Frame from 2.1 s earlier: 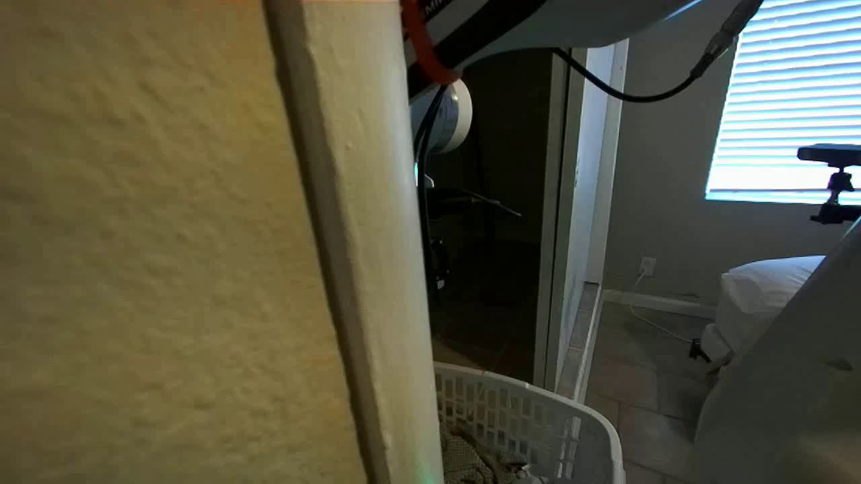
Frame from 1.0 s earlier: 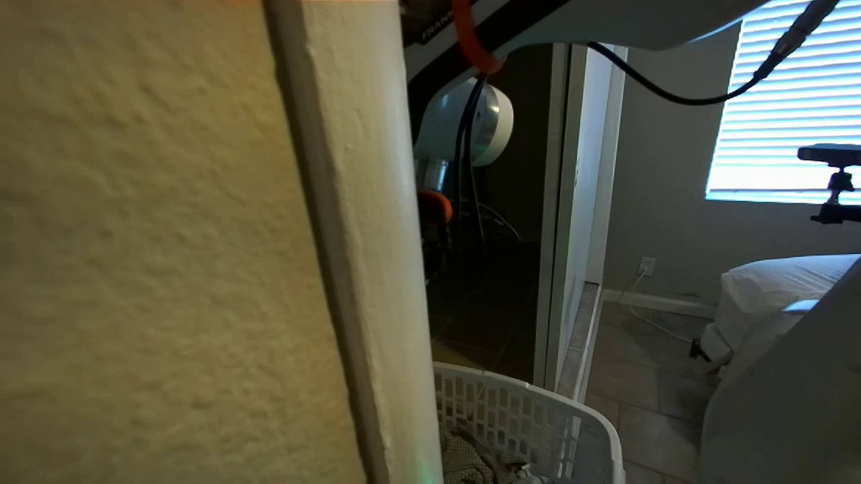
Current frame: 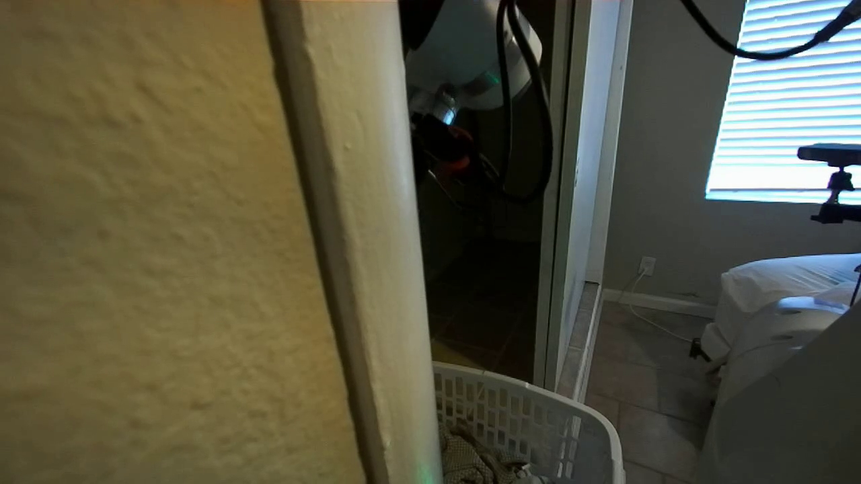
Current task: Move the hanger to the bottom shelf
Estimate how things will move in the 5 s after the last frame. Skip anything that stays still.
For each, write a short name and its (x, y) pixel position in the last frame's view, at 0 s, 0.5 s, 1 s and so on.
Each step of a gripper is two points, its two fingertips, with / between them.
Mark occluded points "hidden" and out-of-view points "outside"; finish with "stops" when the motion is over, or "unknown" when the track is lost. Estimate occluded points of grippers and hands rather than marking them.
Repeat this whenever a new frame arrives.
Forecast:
black robot gripper: (361, 188)/(393, 204) (350, 145)/(381, 163) (338, 102)/(370, 122) (326, 65)/(357, 87) (308, 56)/(336, 76) (290, 46)/(316, 65) (277, 42)/(301, 60) (270, 46)/(293, 62) (277, 51)/(285, 59) (293, 65)/(300, 74) (312, 81)/(317, 89)

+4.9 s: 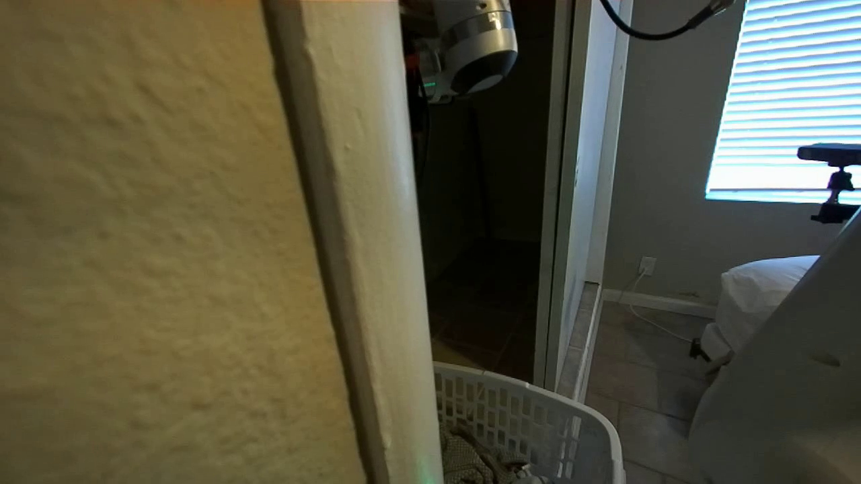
white plastic hanger: hidden hidden hidden (374, 140) (393, 149) (397, 162) hidden hidden hidden hidden hidden
black robot gripper: (307, 78)/(312, 86) (345, 103)/(349, 111) (370, 117)/(373, 126) (391, 129)/(394, 140) (414, 141)/(417, 152) (418, 152)/(420, 163) (373, 144)/(376, 154) (336, 139)/(339, 148) (312, 144)/(315, 154) (296, 151)/(299, 160) (285, 155)/(298, 171)

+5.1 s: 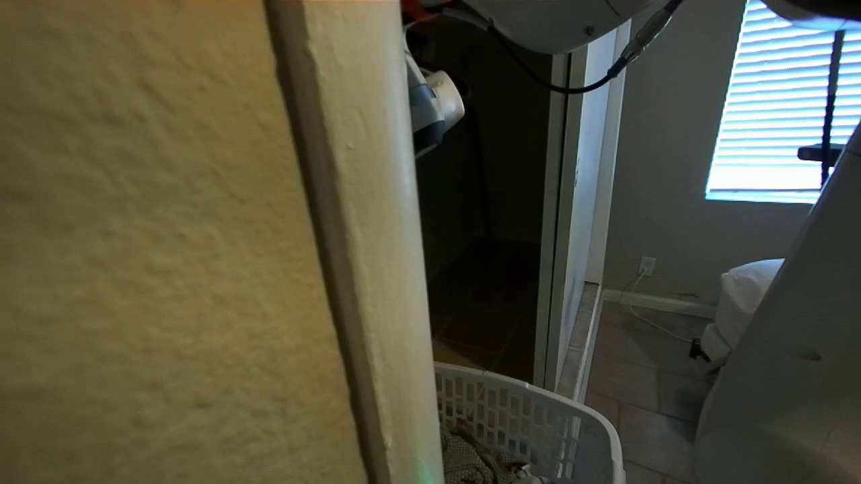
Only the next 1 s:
black robot gripper: (282, 156)/(299, 175) (289, 148)/(308, 168) (295, 141)/(316, 162)

